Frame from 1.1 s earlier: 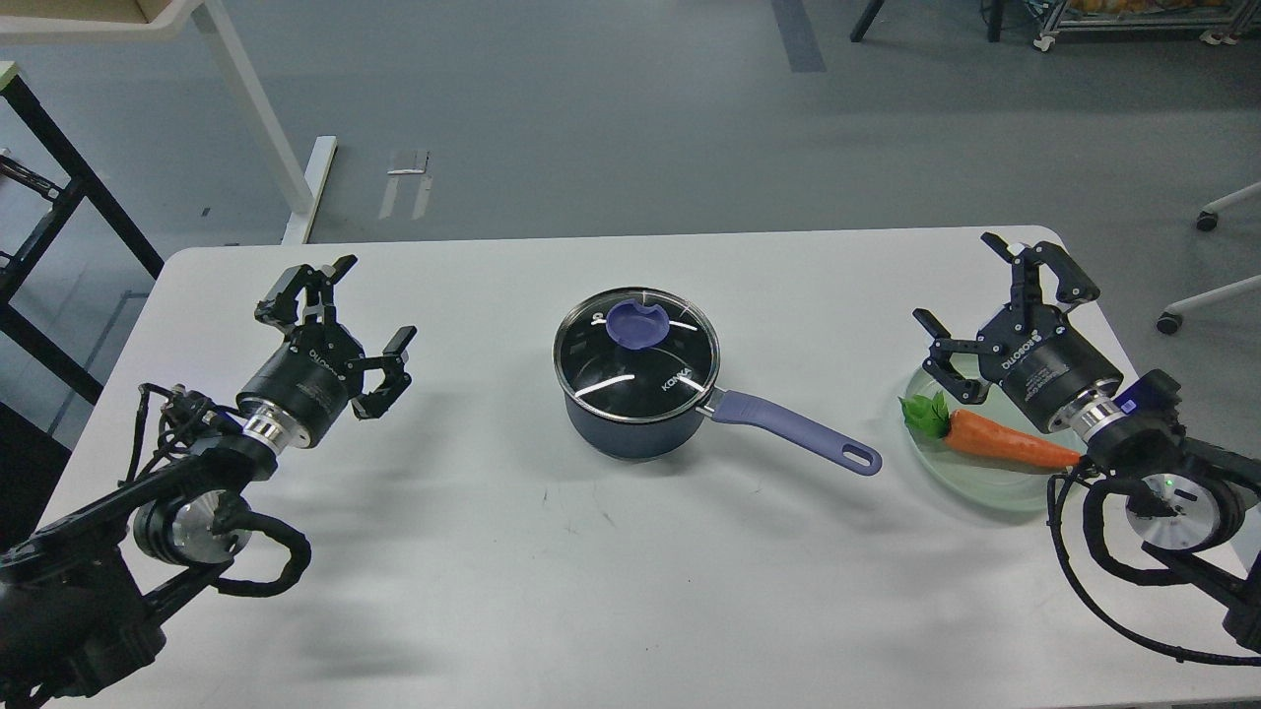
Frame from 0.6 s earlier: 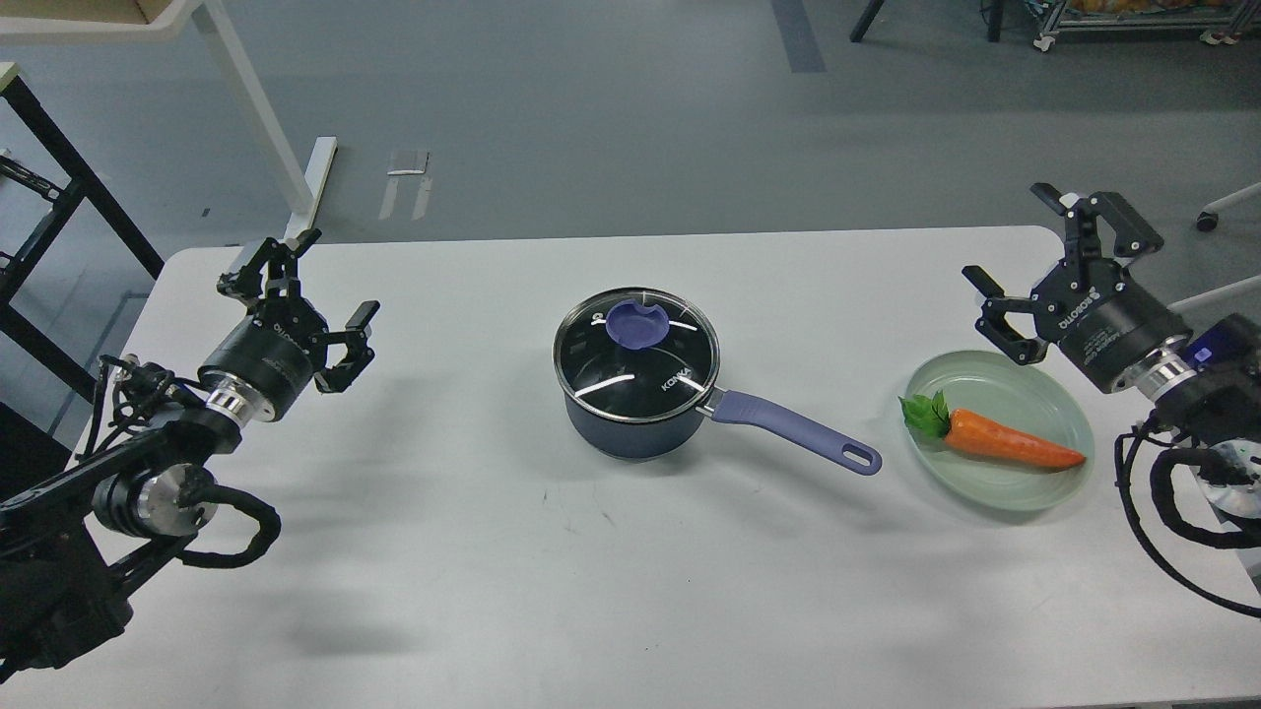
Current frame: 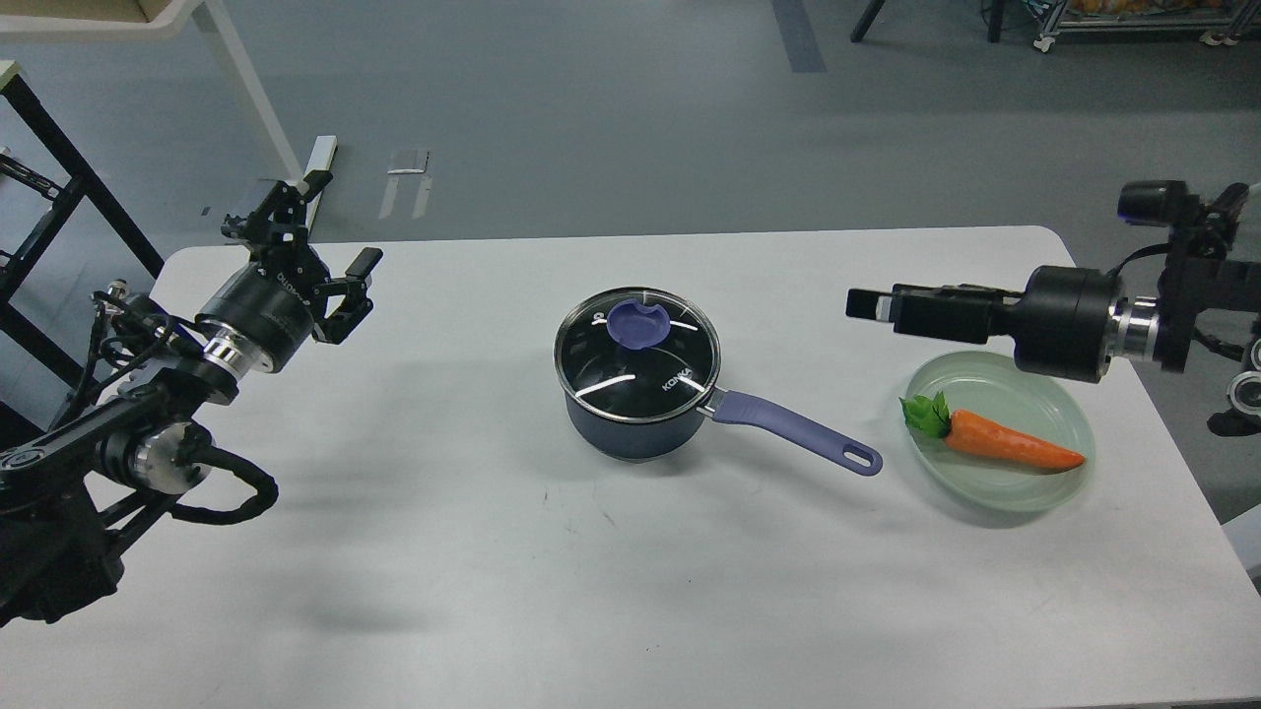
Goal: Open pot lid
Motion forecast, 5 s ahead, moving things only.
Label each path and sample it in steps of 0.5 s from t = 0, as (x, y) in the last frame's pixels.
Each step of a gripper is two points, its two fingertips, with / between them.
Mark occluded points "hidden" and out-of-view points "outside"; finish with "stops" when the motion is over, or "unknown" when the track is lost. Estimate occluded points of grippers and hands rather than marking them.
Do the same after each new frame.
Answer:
glass lid with blue knob: (636, 354) (636, 354) (636, 354) (636, 356) (633, 358) (633, 360) (633, 360) (634, 360) (644, 357) (519, 376) (371, 409)
robot's left gripper: (319, 172)/(369, 243) (343, 159)/(394, 233) (349, 155)/(401, 230) (380, 150)/(421, 225) (600, 245)/(553, 225) (656, 342)/(618, 273) (664, 354)/(626, 287) (662, 365)/(627, 308) (668, 346)/(650, 317) (541, 296)/(522, 264) (365, 406)/(341, 379)
robot's right gripper: (863, 280)/(901, 285) (811, 477)/(849, 423) (814, 474)/(835, 435) (810, 464)/(822, 441) stops

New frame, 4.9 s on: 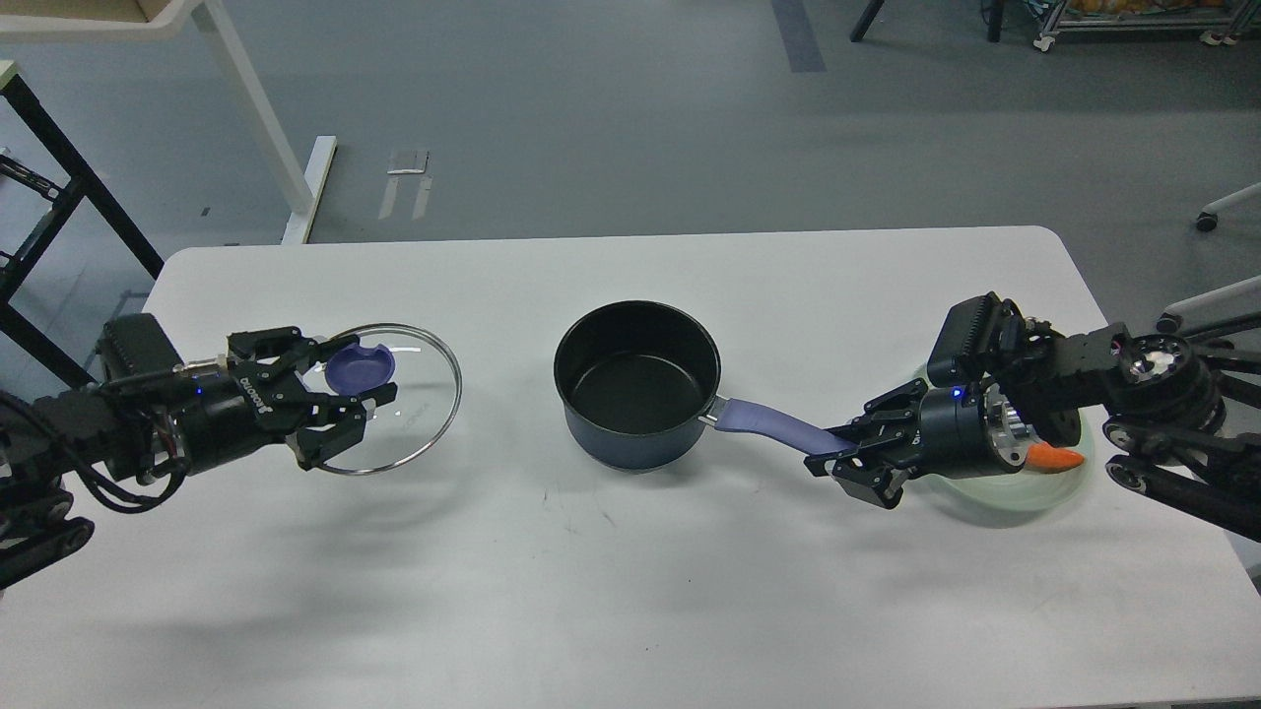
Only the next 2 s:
glass lid with blue knob: (380, 398) (334, 451) (313, 473) stops
robot's left gripper: (385, 385)/(362, 358) (333, 460)/(299, 427) (332, 445)/(276, 399) (301, 212)/(267, 251) (307, 137)/(308, 205)
robot's right gripper: (816, 468)/(828, 444) (816, 468)/(828, 444) (816, 469)/(829, 443) (824, 483)/(858, 423) (905, 174)/(938, 197)

